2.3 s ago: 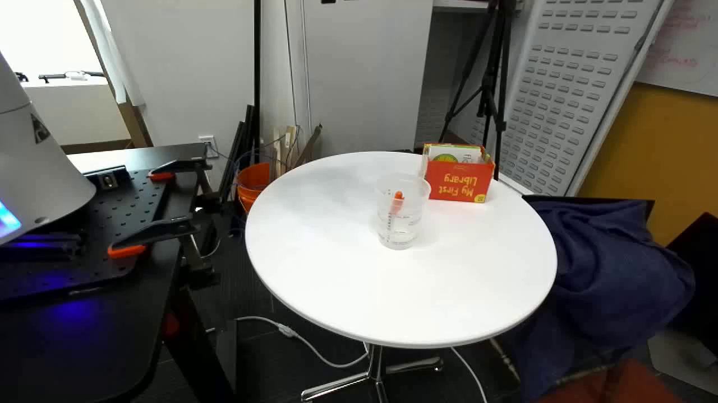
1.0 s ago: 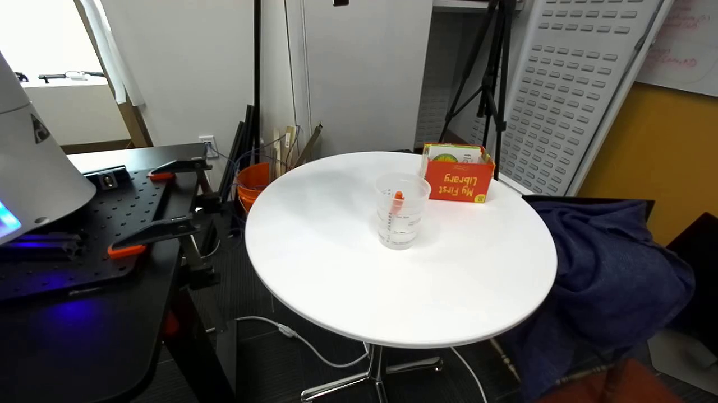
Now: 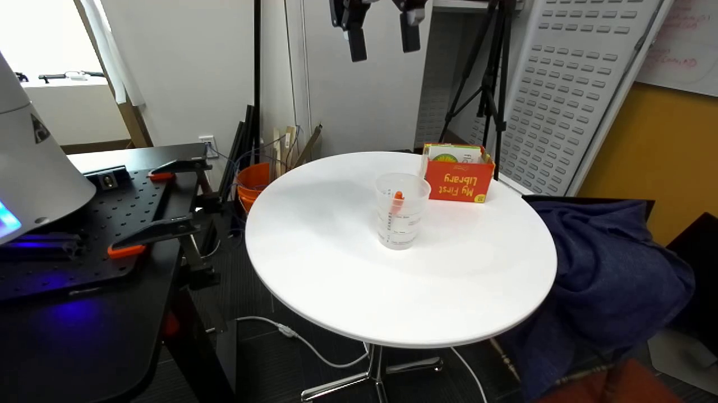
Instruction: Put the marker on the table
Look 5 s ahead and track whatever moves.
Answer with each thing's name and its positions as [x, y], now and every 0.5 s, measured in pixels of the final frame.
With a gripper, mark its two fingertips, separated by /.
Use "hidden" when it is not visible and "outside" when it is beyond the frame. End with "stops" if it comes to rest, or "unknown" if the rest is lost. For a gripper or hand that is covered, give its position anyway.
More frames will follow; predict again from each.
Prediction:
gripper: [413, 51]/[363, 60] [426, 77]/[373, 81] [429, 112]/[378, 111] [421, 136]/[374, 130] [426, 153]/[378, 144] [428, 169]/[382, 158] [431, 175]/[384, 164] [431, 175]/[384, 164] [430, 180]/[384, 168] [426, 185]/[380, 172] [422, 188]/[387, 178]

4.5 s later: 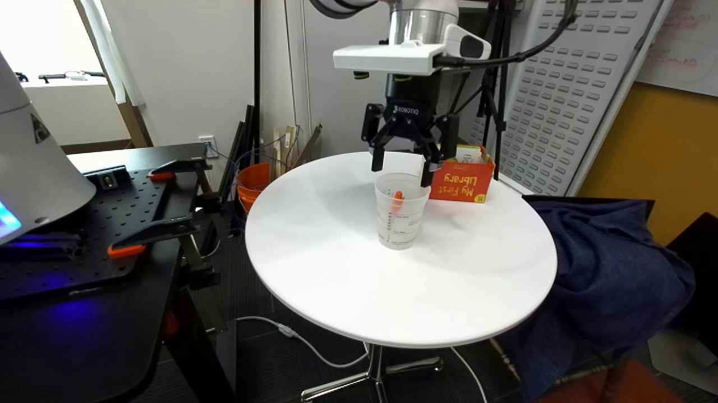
gripper: [426, 185]/[380, 172] [422, 188]/[387, 178] [421, 187]/[387, 177] [418, 196]/[386, 186] [417, 199]/[388, 189] [412, 197]/[387, 188] [410, 197]/[385, 187] [405, 198]/[382, 189] [405, 201]/[383, 191] [400, 201]/[392, 197] [403, 200]/[394, 196]

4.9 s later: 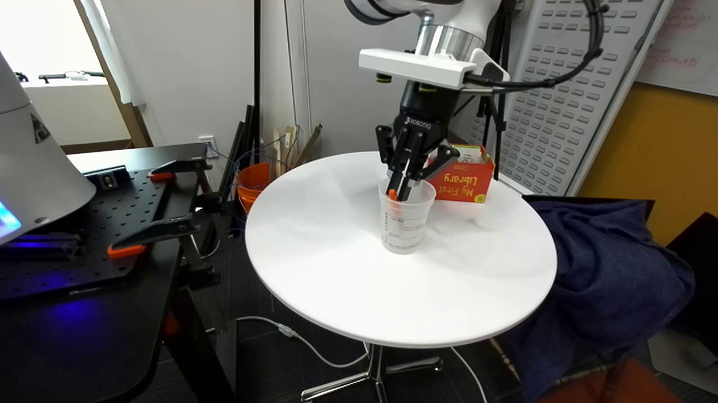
orange-capped marker: [398, 217] [398, 209] [398, 186] [399, 159] [400, 133] [394, 114] [382, 102] [376, 103] [372, 110] [370, 118] [369, 125]
gripper: [402, 200]/[394, 196] [399, 192]/[390, 188] [400, 166]/[391, 162] [403, 142]/[394, 140] [401, 111]/[392, 111] [389, 83]/[381, 85] [378, 75]/[370, 77] [370, 81]/[362, 83] [369, 91]/[362, 92] [367, 101]/[360, 102] [367, 110]/[360, 110]

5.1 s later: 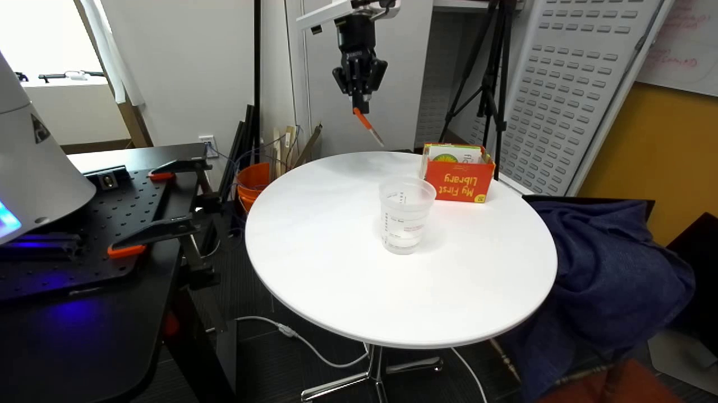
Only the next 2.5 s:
orange-capped marker: [369, 128] [368, 133] [352, 153] [340, 165] stops
gripper: [365, 113]/[359, 114] [362, 122]/[356, 122] [360, 129]/[352, 129] [366, 127]/[344, 127] [370, 120]/[346, 120] [374, 110]/[352, 110]

